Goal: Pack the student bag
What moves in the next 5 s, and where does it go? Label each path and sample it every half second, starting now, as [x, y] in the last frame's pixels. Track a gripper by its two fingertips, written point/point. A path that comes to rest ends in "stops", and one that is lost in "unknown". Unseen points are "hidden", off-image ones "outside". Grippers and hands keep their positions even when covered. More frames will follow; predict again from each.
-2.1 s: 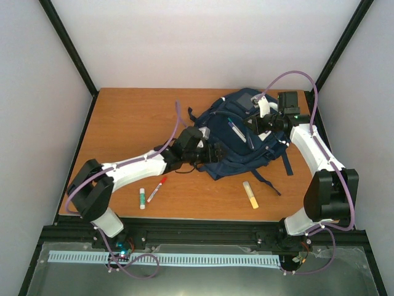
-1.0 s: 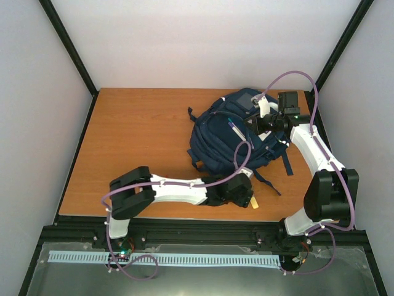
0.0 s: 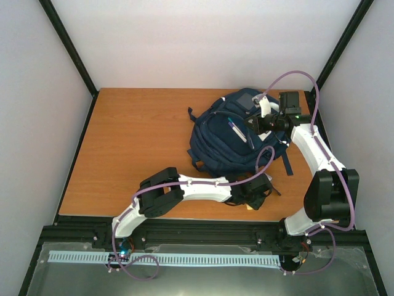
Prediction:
yellow highlighter: [249, 196] hidden hidden [235, 191] [233, 190] [229, 188] [224, 190] [222, 192] stops
left gripper: [257, 193]/[247, 200] [249, 193]/[239, 202] [241, 195]/[230, 205] [248, 195]/[236, 203] [249, 194]/[237, 202] [244, 192]/[232, 201] [233, 170]/[224, 182] [229, 167]/[222, 180] [233, 184]/[225, 196] [233, 188]/[226, 199] [232, 189]/[225, 199]

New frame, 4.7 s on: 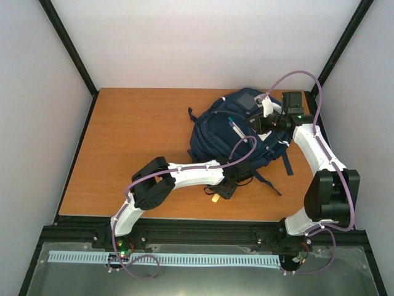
yellow highlighter: [221, 190] [218, 192] [224, 167] [232, 139] [235, 132] [238, 134] stops
red-capped white marker: hidden hidden [157, 189] [157, 189] [157, 189] [157, 189] [157, 189] [157, 189] [157, 189] [161, 191] [167, 193]
left gripper: [233, 189]/[227, 198] [230, 189]/[224, 199] [230, 166]/[226, 174] [234, 137]/[232, 144] [238, 130]/[234, 136] [240, 129]/[235, 137] [222, 143]/[220, 153] [183, 178]/[181, 190] [179, 184]/[176, 196] [180, 186]/[178, 199] [182, 187]/[180, 199]

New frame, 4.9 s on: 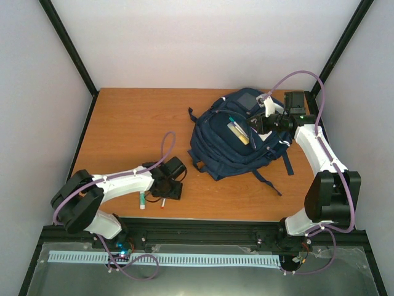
red-capped white marker: [166, 193] [175, 194] [171, 194] [170, 195] [176, 195] [197, 177] [222, 154] [239, 136] hidden hidden [238, 129]
left gripper: [182, 187]/[179, 199] [184, 192]/[182, 201] [182, 191]/[179, 200] [180, 189]/[177, 197] [183, 187]/[180, 196] [202, 170]/[199, 179] [224, 149]/[222, 156] [240, 132]/[238, 138] [241, 128]/[237, 134] [242, 126]/[237, 133] [230, 138]/[226, 148]

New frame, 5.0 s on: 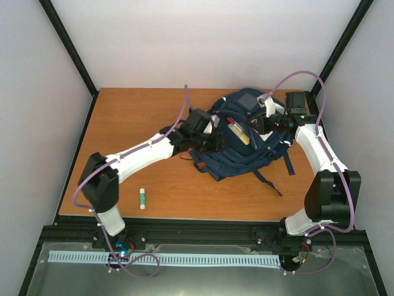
green and white glue stick: [142, 199] [142, 199] [144, 198] [149, 197] [171, 196] [198, 200] hidden hidden [225, 138] [232, 135] [237, 136]
left gripper: [228, 139]/[225, 149] [181, 175]/[179, 186] [165, 186]/[162, 195] [160, 192]/[156, 200] [178, 189]/[175, 197] [207, 196]/[202, 204] [204, 201]/[199, 209] [208, 192]/[203, 200] [221, 161]/[218, 168] [236, 138]/[233, 145] [244, 134]/[238, 142]

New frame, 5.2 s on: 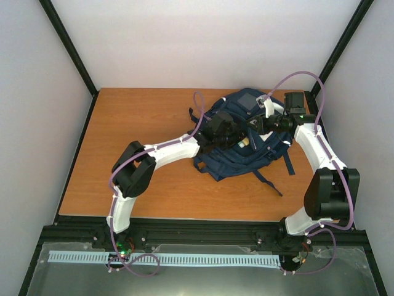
navy blue backpack: [239, 135] [239, 135] [240, 135] [242, 134] [236, 139] [233, 142] [231, 145] [229, 148] stops
left gripper: [244, 134]/[238, 142] [225, 134]/[224, 145] [194, 139]/[195, 146] [203, 140]/[202, 144] [196, 149]/[194, 153] [200, 162]/[199, 167] [209, 175]/[207, 181] [218, 189]/[216, 195] [189, 172]/[184, 183] [195, 161]/[192, 169] [204, 161]/[201, 167]
right gripper: [247, 121]/[248, 124] [247, 121]/[247, 124] [244, 122]/[245, 125] [232, 132]/[233, 135] [254, 140]/[256, 145] [259, 133]/[260, 138] [255, 121]/[256, 127] [251, 110]/[251, 116] [233, 147]/[237, 153] [225, 172]/[230, 177] [231, 177]/[235, 181]

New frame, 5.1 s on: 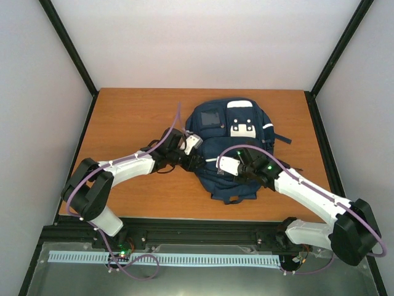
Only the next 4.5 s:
left gripper: [206, 162]/[203, 167] [209, 162]/[206, 167] [209, 164]/[206, 168] [208, 165]/[204, 170] [207, 166]/[204, 170] [206, 168]/[203, 173] [207, 172]/[204, 177] [215, 181]/[212, 185] [226, 180]/[223, 185] [240, 179]/[236, 183]
right gripper: [233, 178]/[238, 182] [241, 179]/[246, 183] [239, 181]/[244, 185] [238, 184]/[243, 187] [234, 179]/[238, 183] [224, 169]/[228, 173] [213, 157]/[217, 162] [214, 157]/[218, 161] [220, 154]/[224, 158] [231, 147]/[235, 151]

